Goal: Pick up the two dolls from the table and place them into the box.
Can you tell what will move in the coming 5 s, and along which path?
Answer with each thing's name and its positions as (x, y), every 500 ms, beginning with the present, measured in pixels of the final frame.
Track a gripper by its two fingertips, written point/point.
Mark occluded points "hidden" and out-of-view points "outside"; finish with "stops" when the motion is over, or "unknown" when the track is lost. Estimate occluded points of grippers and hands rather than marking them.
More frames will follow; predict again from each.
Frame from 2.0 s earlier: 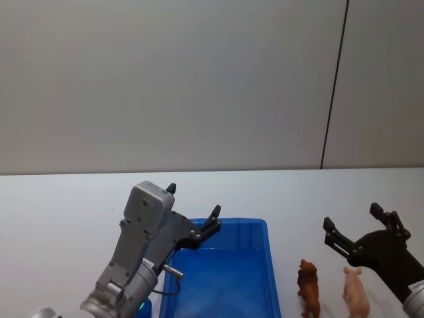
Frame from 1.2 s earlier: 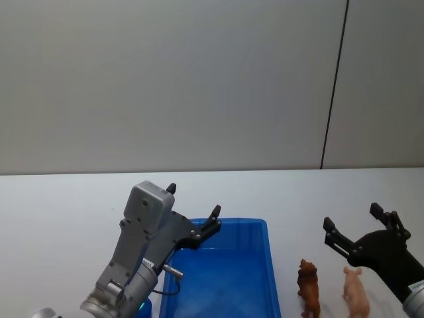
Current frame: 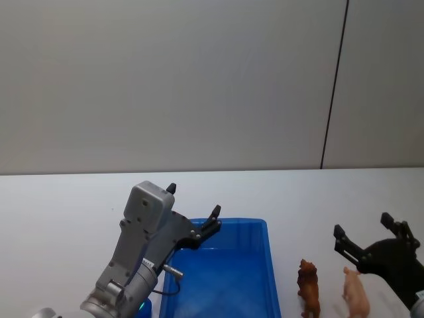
pink toy pig: (356, 293) (356, 293) (356, 293) (356, 293) (356, 292) (352, 278) (340, 258) (305, 236) (252, 262) (216, 308) (216, 310)
robot's right gripper: (337, 229)/(381, 217) (349, 249)/(394, 239) (346, 273)/(391, 265) (340, 291)/(384, 284) (343, 300)/(369, 295) (347, 296)/(364, 293) (336, 268)/(353, 264) (300, 248)/(316, 241) (248, 248)/(262, 240) (212, 256)/(242, 239) (224, 251)/(261, 232)

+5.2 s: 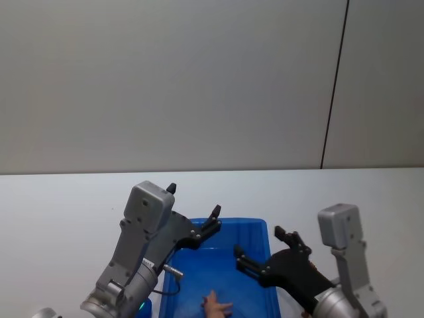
pink toy pig: (216, 311) (216, 311) (216, 311) (216, 311) (216, 311) (216, 311) (216, 311) (216, 311) (216, 311) (207, 313) (207, 313)
brown toy lion: (309, 289) (309, 289) (309, 289) (309, 289) (309, 289) (306, 285) (302, 278) (285, 251) (250, 236) (205, 287) (208, 286)
robot's right gripper: (234, 249)/(273, 231) (269, 257)/(311, 242) (288, 273)/(331, 262) (295, 286)/(339, 277) (293, 294)/(334, 286) (296, 299)/(318, 295) (296, 291)/(309, 288) (282, 262)/(295, 258) (244, 249)/(258, 242) (216, 256)/(246, 240) (234, 245)/(273, 228)

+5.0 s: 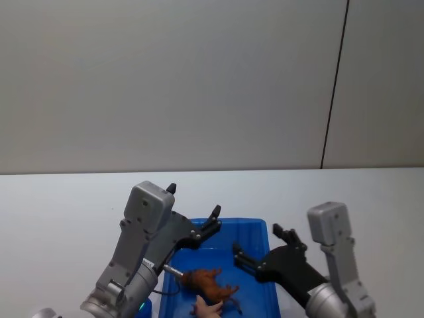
robot's left gripper: (172, 186)/(214, 207) (172, 186)/(214, 207) (172, 186)/(214, 207) (162, 189)/(205, 208) (126, 209)/(171, 224) (105, 231)/(150, 245) (105, 248)/(146, 264) (105, 262)/(145, 278) (106, 273)/(145, 288) (113, 282)/(143, 294) (122, 289)/(135, 295)
robot's right gripper: (234, 245)/(273, 228) (270, 240)/(312, 226) (286, 240)/(329, 228) (290, 240)/(334, 228) stops

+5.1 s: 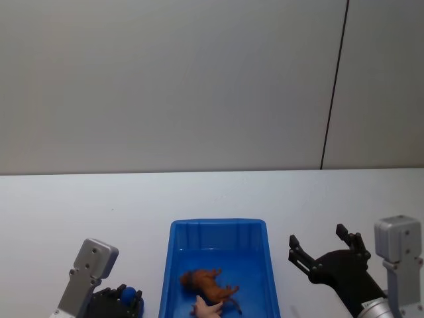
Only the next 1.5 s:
rounded blue toy: (131, 303) (131, 275) (148, 233) (181, 218)
robot's left gripper: (123, 289)/(135, 294) (126, 263)/(135, 267) (144, 220)/(151, 224) (175, 200)/(187, 208)

